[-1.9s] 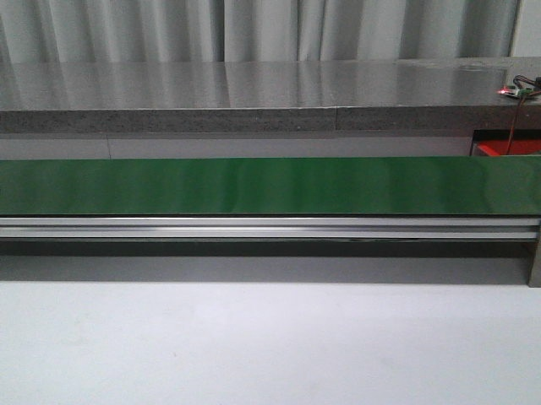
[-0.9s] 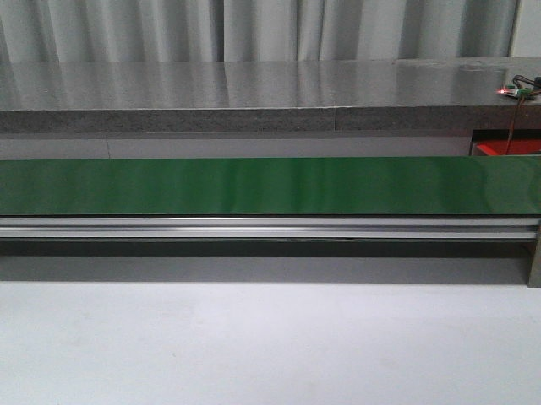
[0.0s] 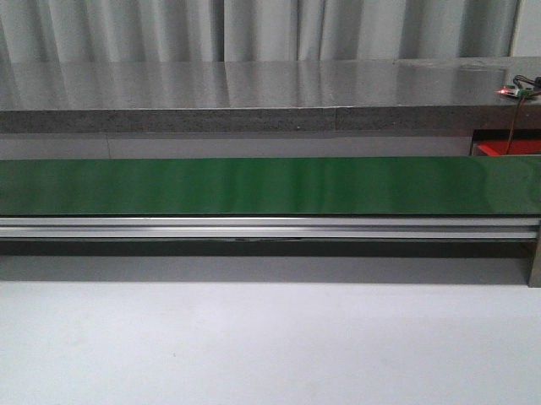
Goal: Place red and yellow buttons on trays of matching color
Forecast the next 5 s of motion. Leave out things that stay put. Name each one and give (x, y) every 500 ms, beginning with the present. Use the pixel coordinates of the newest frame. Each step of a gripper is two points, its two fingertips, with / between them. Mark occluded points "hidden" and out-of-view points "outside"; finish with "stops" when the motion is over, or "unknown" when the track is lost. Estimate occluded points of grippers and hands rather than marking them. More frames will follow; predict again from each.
yellow push button: hidden hidden hidden hidden (5, 164) (21, 160) (49, 160) (77, 159) (105, 159) (134, 159) (165, 159)

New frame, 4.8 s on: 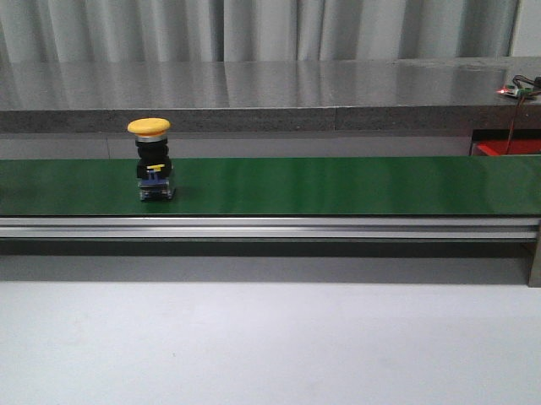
yellow push button: (152, 159) (184, 159) (216, 159) (248, 159) (278, 159) (307, 159) (336, 159) (369, 159) (403, 159) (438, 158) (468, 158)
red push button: hidden hidden (1, 165) (9, 160) (30, 158) (55, 158) (83, 157) (114, 157) (145, 157) (178, 156) (206, 156)
robot's right gripper: outside outside outside outside outside outside outside outside (459, 49)/(513, 46) (424, 78)/(476, 75) (436, 129)/(487, 127)

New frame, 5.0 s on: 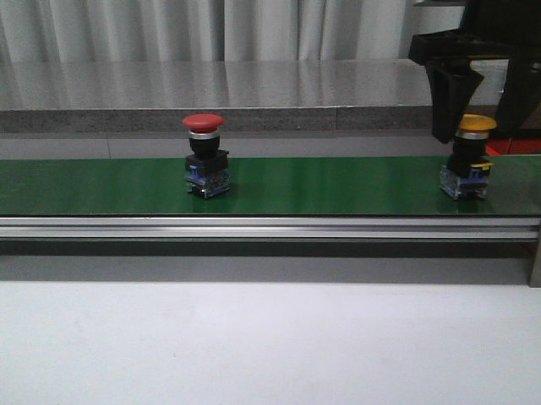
yellow push button: (468, 158) (517, 137) hidden hidden hidden hidden hidden hidden hidden hidden hidden
red push button: (206, 156) (232, 156) (260, 156) (289, 156) (313, 155) (335, 155) (358, 155) (385, 155) (412, 154) (440, 154) (469, 154)
robot's right gripper: (436, 129)/(487, 127) (464, 131)/(500, 129) outside outside outside outside outside (534, 74)/outside (439, 65)/(489, 69) (426, 90)/(480, 96) (436, 123)/(490, 127)

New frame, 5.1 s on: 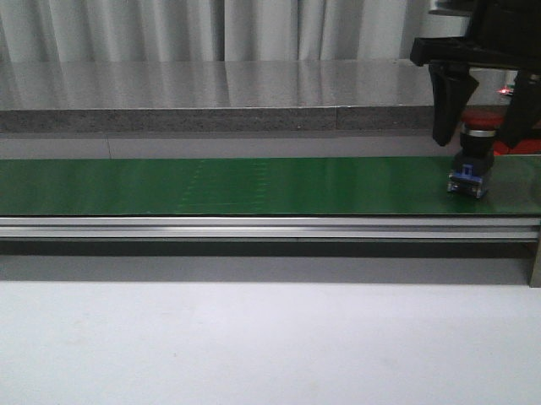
red push button: (475, 154) (499, 138) hidden hidden hidden hidden hidden hidden hidden hidden hidden
robot's right gripper: (439, 134)/(493, 138) (470, 127)/(504, 128) outside outside outside outside outside outside outside stops

